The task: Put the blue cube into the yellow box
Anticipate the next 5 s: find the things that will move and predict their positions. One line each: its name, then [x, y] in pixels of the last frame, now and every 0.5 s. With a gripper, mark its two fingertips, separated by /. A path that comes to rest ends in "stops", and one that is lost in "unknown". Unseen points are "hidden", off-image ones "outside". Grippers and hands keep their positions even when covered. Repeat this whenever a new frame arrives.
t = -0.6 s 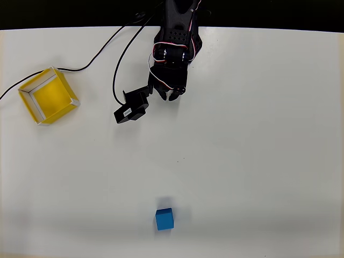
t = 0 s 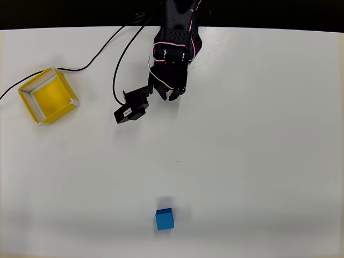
blue cube: [164, 219] [164, 219] [164, 219] [164, 219] [164, 219] [164, 219] [164, 219] [164, 219] [163, 219] [158, 219] [153, 219]
gripper: [166, 99]/[166, 99] [166, 99]/[166, 99] [164, 112]/[171, 113] [156, 163]/[187, 168] [144, 204]/[179, 212] [139, 222]/[173, 230] [147, 222]/[179, 228] [150, 220]/[180, 226] [154, 223]/[178, 227] [154, 223]/[168, 224] [145, 223]/[159, 224]

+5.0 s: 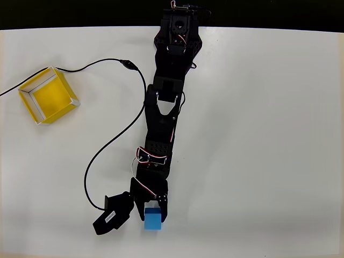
blue cube: [153, 219] [107, 173] [61, 128] [37, 96] [32, 90] [39, 96] [53, 101] stops
gripper: [145, 223]/[159, 224] [98, 197]/[113, 203] [44, 127]/[54, 139] [24, 84]/[29, 99] [26, 85]/[30, 99] [26, 89]/[32, 110] [34, 102]/[39, 113] [105, 118]/[105, 118] [156, 105]/[156, 105] [162, 101]/[162, 101] [164, 99]/[164, 99]

